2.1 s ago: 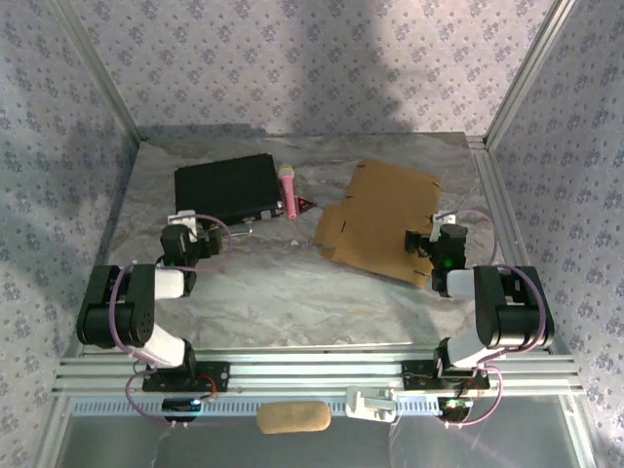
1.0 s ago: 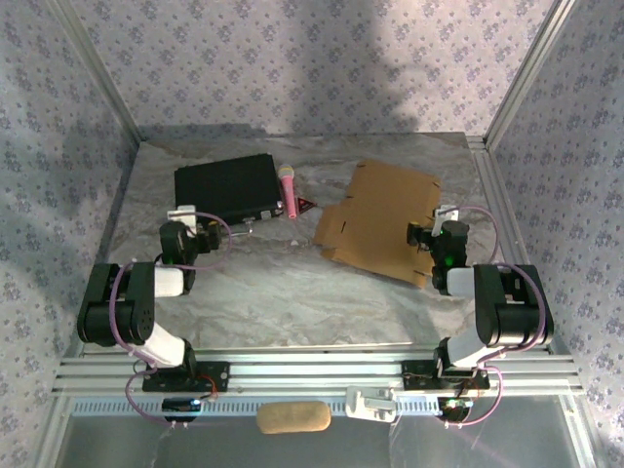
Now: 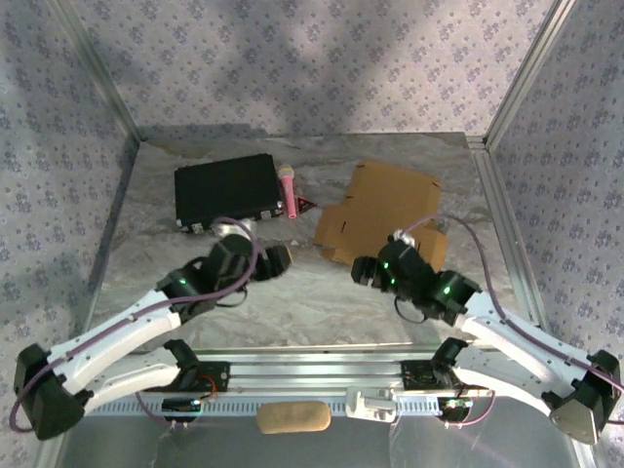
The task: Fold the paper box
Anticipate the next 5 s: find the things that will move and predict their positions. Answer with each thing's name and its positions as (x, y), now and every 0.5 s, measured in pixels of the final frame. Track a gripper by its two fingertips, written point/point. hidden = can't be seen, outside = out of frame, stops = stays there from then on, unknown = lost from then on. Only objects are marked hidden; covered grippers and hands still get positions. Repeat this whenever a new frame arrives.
brown cardboard box: (382, 224) (382, 224) (382, 224) (383, 223) (384, 220) (381, 209) (380, 195) (377, 193) (369, 204) (359, 218) (350, 232)
robot's left gripper: (260, 257)/(284, 251) (301, 277)/(324, 277) (298, 276)/(319, 276) (300, 276)/(320, 277) (306, 280)/(327, 284) (309, 276)/(330, 281) (304, 240)/(328, 253) (326, 223)/(342, 246) (344, 222)/(345, 223) (339, 204)/(339, 204) (304, 221)/(304, 221)
robot's right gripper: (359, 266)/(388, 272) (369, 276)/(380, 293) (385, 261)/(387, 280) (388, 263)/(388, 282) (390, 264)/(390, 276) (397, 248)/(397, 248) (402, 213)/(402, 213) (399, 210)/(399, 210) (399, 202)/(402, 209) (435, 156)/(454, 180) (424, 175)/(444, 196)

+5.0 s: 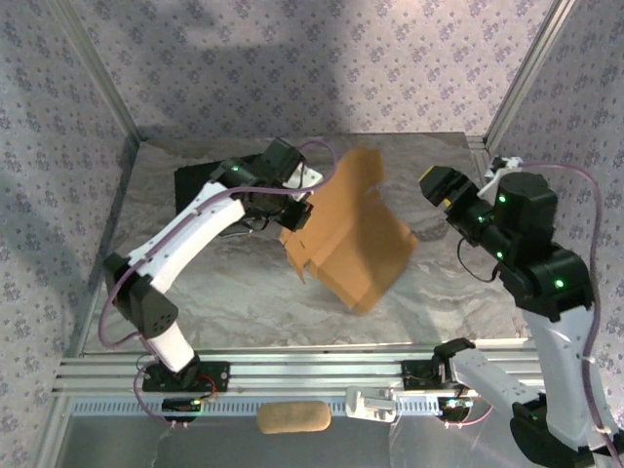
brown cardboard box: (350, 232) (350, 241) (350, 250) (350, 254) (350, 254) (350, 254) (350, 254) (350, 253) (348, 252) stops
robot's left gripper: (303, 220)/(304, 221) (311, 232)/(312, 233) (313, 231)/(314, 231) (315, 230)/(315, 230) (294, 212)/(311, 221) (299, 240)/(313, 239) (298, 246)/(313, 240) (306, 238)/(319, 229) (311, 230)/(311, 230) (303, 225)/(303, 225) (302, 225)/(302, 225)
robot's right gripper: (425, 175)/(445, 195) (381, 194)/(394, 213) (356, 193)/(362, 208) (350, 204)/(352, 208) (352, 211)/(352, 211) (352, 214)/(353, 214) (353, 214)/(353, 214) (354, 215)/(354, 215) (357, 219)/(357, 219) (355, 221)/(358, 236) (345, 209)/(346, 220)

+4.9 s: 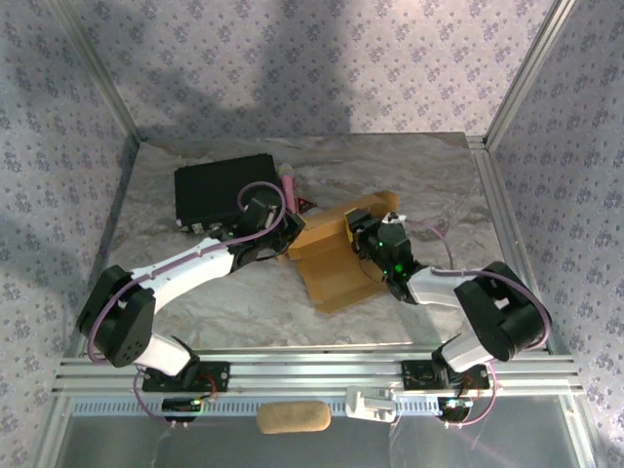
brown cardboard box: (344, 251) (341, 250) (344, 251) (352, 253) (361, 264) (365, 266) (369, 266) (369, 266) (369, 268) (353, 254) (343, 246)
robot's left gripper: (302, 225)/(302, 225) (301, 224)/(301, 224) (268, 233)/(279, 220) (271, 261)/(275, 256) (286, 236)/(291, 234) (298, 255)/(304, 256) (307, 257)/(314, 259) (306, 257)/(315, 260) (307, 259)/(318, 262) (285, 246)/(297, 248) (289, 244)/(298, 246)
robot's right gripper: (347, 213)/(348, 224) (338, 208)/(338, 210) (344, 206)/(344, 206) (365, 203)/(365, 203) (363, 215)/(363, 215) (358, 214)/(358, 215) (357, 212)/(357, 212) (355, 216)/(355, 216) (354, 218)/(354, 218) (336, 202)/(336, 202) (334, 203)/(334, 203)

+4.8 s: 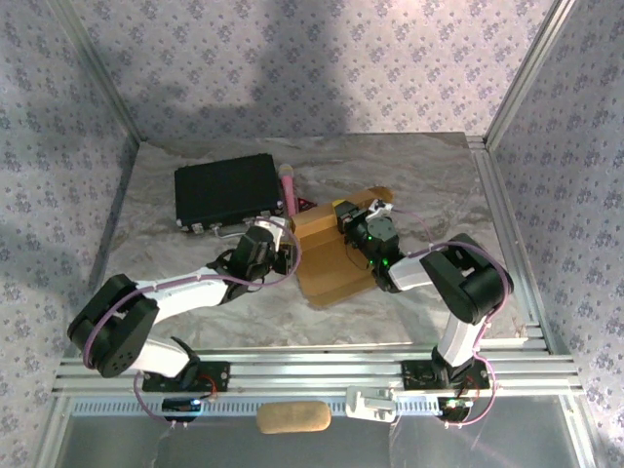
brown cardboard box: (343, 246) (342, 246) (341, 246) (343, 246) (342, 245) (342, 245) (343, 245) (342, 245) (335, 243) (342, 233) (345, 233)
robot's left gripper: (286, 246)/(295, 248) (290, 243)/(298, 246) (289, 239)/(297, 241) (291, 237)/(298, 238) (290, 234)/(296, 234) (292, 232)/(295, 232) (292, 230)/(295, 229) (291, 229)/(292, 229) (284, 231)/(285, 231) (288, 218)/(288, 218) (287, 214)/(288, 214)
robot's right gripper: (334, 203)/(334, 204) (334, 203)/(334, 204) (331, 204)/(331, 205) (333, 205)/(333, 205) (333, 205)/(333, 206) (335, 204)/(335, 204) (335, 204)/(335, 204) (335, 204)/(335, 204) (339, 212)/(341, 225) (393, 184)/(400, 200) (388, 217)/(397, 228)

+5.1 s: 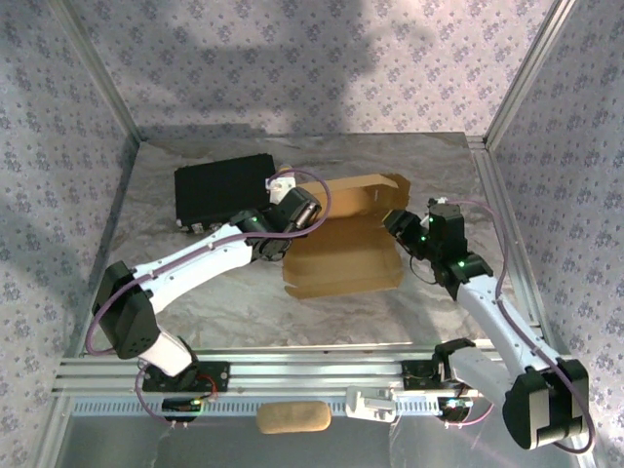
brown cardboard box: (345, 234) (348, 238) (349, 235) (349, 236) (348, 237) (348, 239) (349, 238) (349, 238) (348, 236) (342, 227) (316, 210)
robot's left gripper: (287, 215)/(288, 215) (291, 217)/(292, 217) (293, 216)/(294, 215) (293, 215)/(294, 215) (293, 215)/(294, 215) (293, 215)/(294, 215) (294, 215)/(295, 215) (295, 216)/(295, 216) (296, 214)/(297, 214) (291, 210)/(292, 210) (271, 188)/(272, 189)
robot's right gripper: (387, 218)/(396, 228) (383, 220)/(393, 228) (382, 213)/(390, 218) (373, 212)/(380, 216) (393, 212)/(401, 216) (386, 236)/(392, 240) (390, 224)/(403, 231) (388, 217)/(398, 222) (381, 212)/(390, 216) (372, 213)/(382, 216) (403, 198)/(415, 201)

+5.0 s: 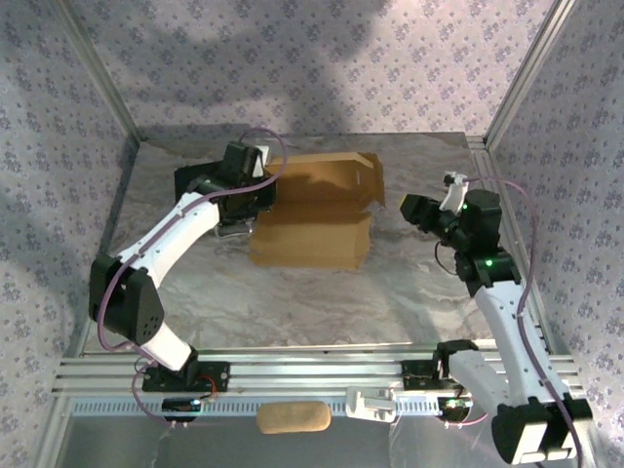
brown cardboard box: (316, 210) (313, 224) (311, 224) (310, 224) (308, 224) (306, 225) (304, 226) (303, 225) (309, 220) (312, 217) (313, 216)
robot's right gripper: (403, 198)/(414, 201) (389, 199)/(395, 198) (379, 202)/(385, 200) (367, 203)/(374, 200) (363, 203)/(374, 198) (357, 201)/(370, 195) (350, 205)/(366, 198) (349, 209)/(365, 200) (364, 220)/(384, 215) (354, 231)/(373, 235) (366, 234)/(367, 235)

